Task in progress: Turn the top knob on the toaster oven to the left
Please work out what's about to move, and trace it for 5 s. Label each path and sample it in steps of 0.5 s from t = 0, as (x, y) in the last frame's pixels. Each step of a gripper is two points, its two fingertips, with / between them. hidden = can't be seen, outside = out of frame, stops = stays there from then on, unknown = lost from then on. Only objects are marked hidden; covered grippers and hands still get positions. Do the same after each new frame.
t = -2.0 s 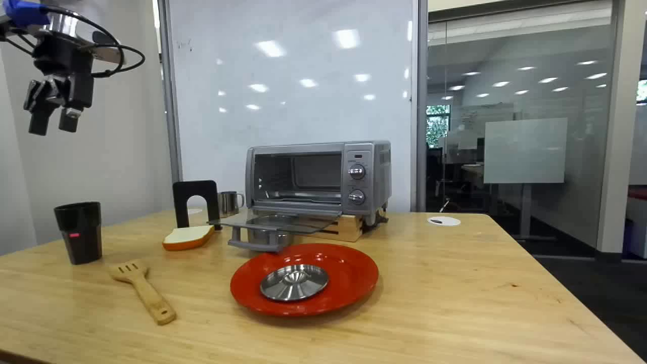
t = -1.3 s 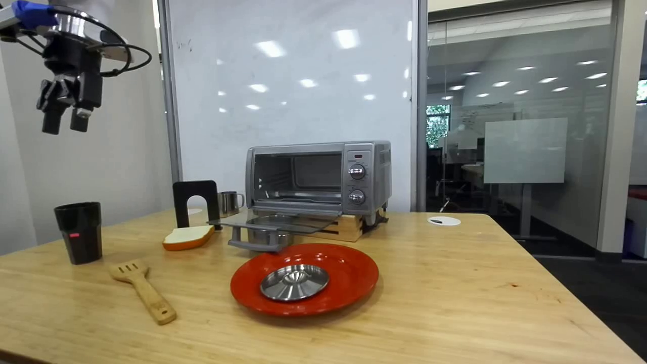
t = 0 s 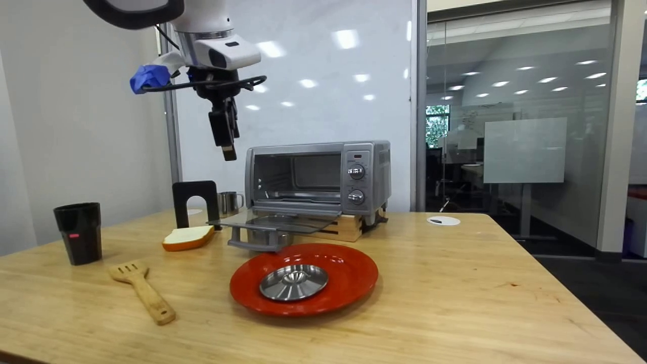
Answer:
gripper: (231, 159)/(234, 139) (259, 160)/(264, 133) (276, 157)/(277, 130) (291, 163)/(290, 137) (292, 162)/(291, 135) (316, 160)/(318, 127) (338, 177)/(340, 138) (336, 180)/(339, 142) (335, 178)/(337, 143) (347, 184)/(349, 149) (356, 191)/(354, 155)

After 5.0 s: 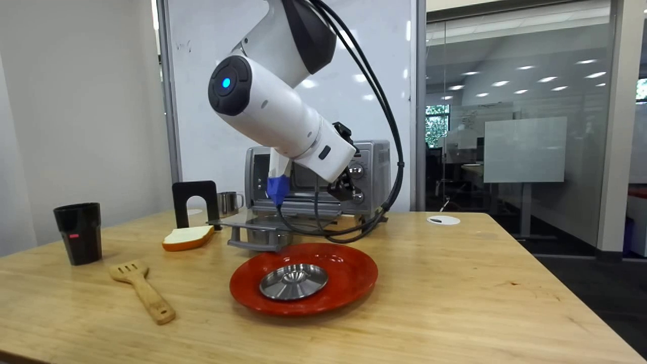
gripper: (356, 191)/(354, 155) (350, 207)/(347, 170) (350, 207)/(347, 170) (356, 192)/(352, 155) (356, 184)/(352, 147) (347, 184)/(345, 147) (341, 181)/(342, 145) (351, 180)/(354, 144) (355, 186)/(358, 150) stops

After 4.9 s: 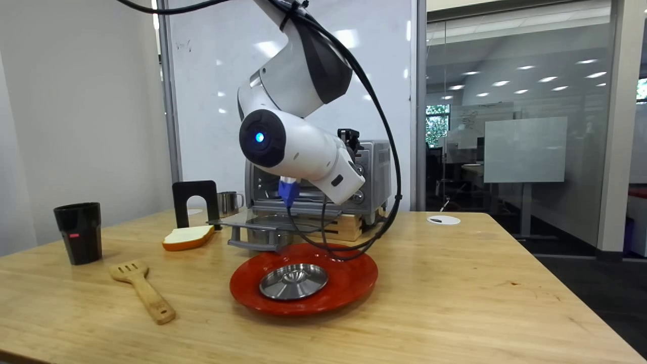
gripper: (356, 187)/(359, 152) (356, 187)/(358, 151) (355, 188)/(356, 151) (353, 180)/(354, 155) (350, 170)/(350, 164) (346, 169)/(346, 163) (345, 177)/(346, 151) (344, 183)/(346, 147) (348, 182)/(349, 145) (350, 183)/(351, 147) (353, 177)/(353, 154)

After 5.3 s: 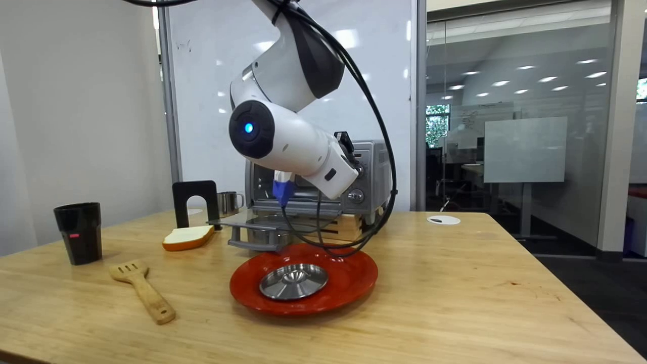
gripper: (354, 175)/(354, 164) (354, 174)/(354, 170) (355, 174)/(353, 170) (354, 175)/(352, 171) (353, 175)/(350, 171) (352, 173)/(349, 170) (352, 171)/(348, 168) (353, 177)/(333, 167) (353, 184)/(323, 166) (330, 195)/(309, 167) (294, 183)/(285, 147)

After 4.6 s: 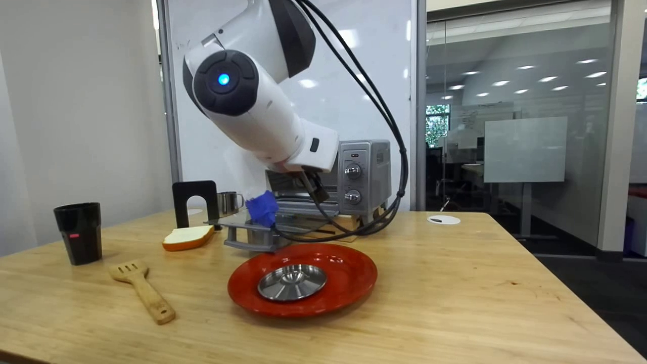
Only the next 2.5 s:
gripper: (322, 194)/(303, 164) (290, 178)/(282, 142) (266, 156)/(265, 117) (221, 168)/(220, 132) (172, 183)/(160, 148) (169, 188)/(138, 159)

